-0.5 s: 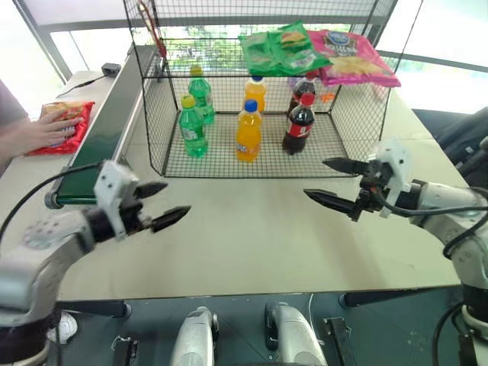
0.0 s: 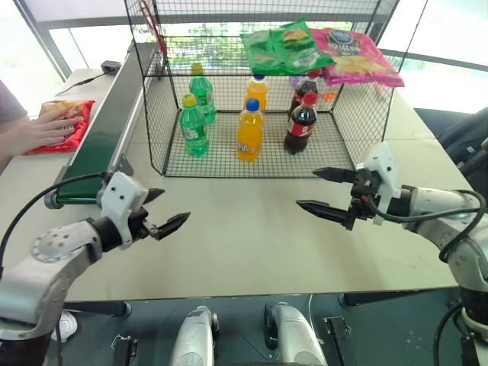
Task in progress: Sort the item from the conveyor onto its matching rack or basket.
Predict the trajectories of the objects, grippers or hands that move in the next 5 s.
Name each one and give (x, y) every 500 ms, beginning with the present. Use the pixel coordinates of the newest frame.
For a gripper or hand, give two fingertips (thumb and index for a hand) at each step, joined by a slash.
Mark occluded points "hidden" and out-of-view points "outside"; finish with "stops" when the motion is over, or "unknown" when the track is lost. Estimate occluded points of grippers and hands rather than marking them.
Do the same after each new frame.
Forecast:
red chip bag: (63, 127) (67, 90) (72, 52) (109, 22) (117, 49) (117, 75) (112, 93) (109, 106) (109, 111) stops
left gripper: (165, 190)/(191, 213) (170, 187)/(195, 209) (175, 183)/(199, 206) (176, 176)/(201, 198) (157, 165)/(184, 189) (117, 151)/(149, 174) (77, 128)/(97, 159) (80, 124)/(92, 153) (86, 120)/(97, 147) (92, 117)/(101, 141) (99, 122)/(102, 132)
right gripper: (312, 172)/(296, 201) (312, 171)/(296, 200) (313, 170)/(296, 200) (313, 169)/(296, 197) (311, 165)/(293, 195) (302, 159)/(284, 190) (277, 161)/(260, 196) (278, 159)/(261, 194) (284, 157)/(266, 190) (289, 154)/(271, 186) (293, 150)/(273, 182)
human hand: (68, 108)/(83, 117) (68, 72)/(82, 76) (67, 35)/(80, 34) (103, 8)/(117, 2) outside outside outside outside outside outside outside

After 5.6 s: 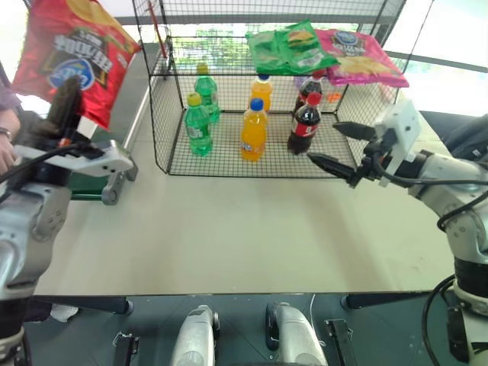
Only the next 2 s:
red chip bag: (75, 57) (152, 40) (211, 42) (206, 24) (209, 43)
left gripper: (75, 75)/(79, 82) (117, 58)/(121, 63) (185, 59)/(189, 64) (196, 28)/(199, 41) (197, 13)/(201, 55)
right gripper: (332, 125)/(307, 154) (341, 115)/(315, 146) (368, 111)/(335, 140) (375, 111)/(342, 139) (380, 108)/(345, 137)
human hand: (16, 156)/(12, 169) (37, 133)/(32, 143) stops

